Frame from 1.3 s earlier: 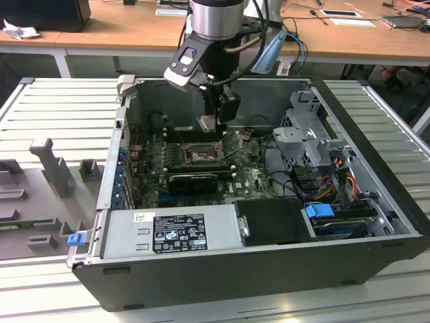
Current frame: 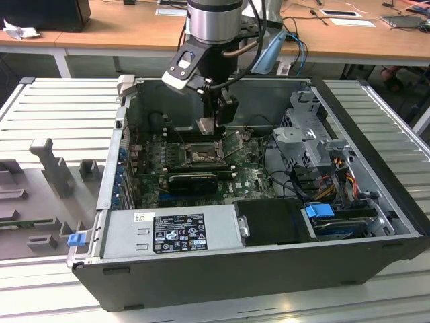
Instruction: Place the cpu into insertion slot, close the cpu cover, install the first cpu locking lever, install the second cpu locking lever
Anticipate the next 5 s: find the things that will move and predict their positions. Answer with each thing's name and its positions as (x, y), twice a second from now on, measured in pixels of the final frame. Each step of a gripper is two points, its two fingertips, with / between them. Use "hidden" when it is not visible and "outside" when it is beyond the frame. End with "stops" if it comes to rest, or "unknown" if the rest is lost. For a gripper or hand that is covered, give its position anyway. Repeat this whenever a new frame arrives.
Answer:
square silver CPU: (210, 125) (209, 126) (209, 126) (209, 127) (209, 128) (209, 131) (209, 134) (208, 136) (208, 138) (207, 140) (206, 141)
gripper: (218, 134)/(210, 120) (218, 134)/(210, 120) (218, 135)/(210, 121) (217, 135)/(210, 121) (217, 136)/(211, 122) (216, 140)/(211, 126) (217, 143)/(211, 129) (215, 147)/(211, 132) (214, 148)/(210, 133) stops

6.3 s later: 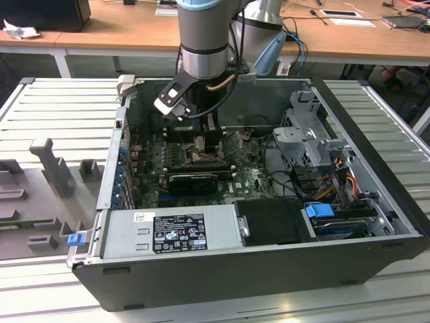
square silver CPU: (204, 143) (204, 145) (203, 147) (202, 148) (202, 150) stops
gripper: (210, 153)/(207, 139) (208, 153)/(206, 139) (207, 155)/(205, 141) (206, 157)/(204, 143) (206, 159)/(204, 145) stops

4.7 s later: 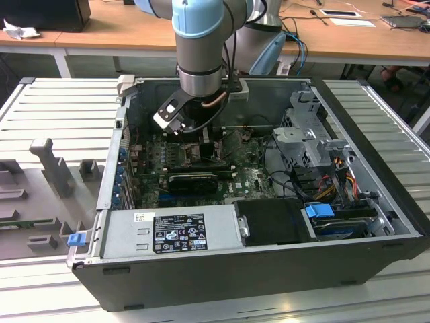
gripper: (206, 162)/(204, 148) (206, 163)/(204, 147) (206, 162)/(204, 146) (205, 156)/(204, 150) (205, 152)/(205, 152) (205, 151)/(205, 151) (205, 151)/(205, 151) (207, 151)/(207, 151) (208, 150)/(208, 150) (208, 146)/(208, 146) (208, 145)/(208, 144)

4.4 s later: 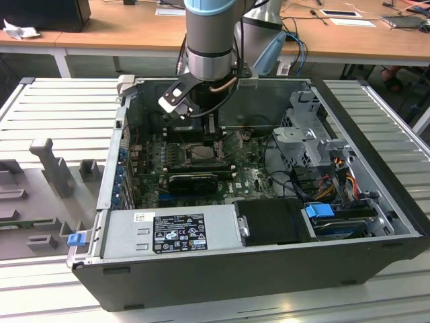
gripper: (208, 146)/(208, 146) (208, 145)/(208, 145) (208, 144)/(208, 144) (208, 143)/(208, 143) (208, 143)/(208, 142) (209, 141)/(208, 141) (209, 141)/(208, 141) stops

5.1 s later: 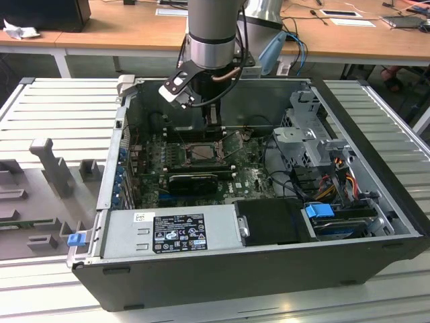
gripper: (210, 138)/(210, 138) (210, 137)/(210, 137) (211, 135)/(211, 135) (212, 133)/(212, 133) (217, 133)/(217, 133) (221, 133)/(221, 133) (225, 133)/(225, 133) (228, 133)/(228, 133) (231, 133)/(231, 133) (234, 133)/(234, 132) (238, 132)/(238, 132)

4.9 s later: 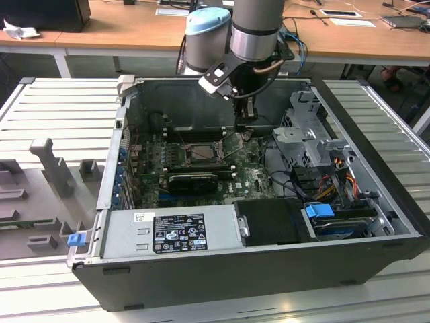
gripper: (237, 132)/(237, 132) (245, 132)/(245, 132) (248, 133)/(248, 133) (248, 135)/(248, 135) (250, 137)/(250, 136) (251, 139)/(251, 139) (248, 140)/(248, 140) (245, 139)/(245, 138) (243, 139)/(243, 138) stops

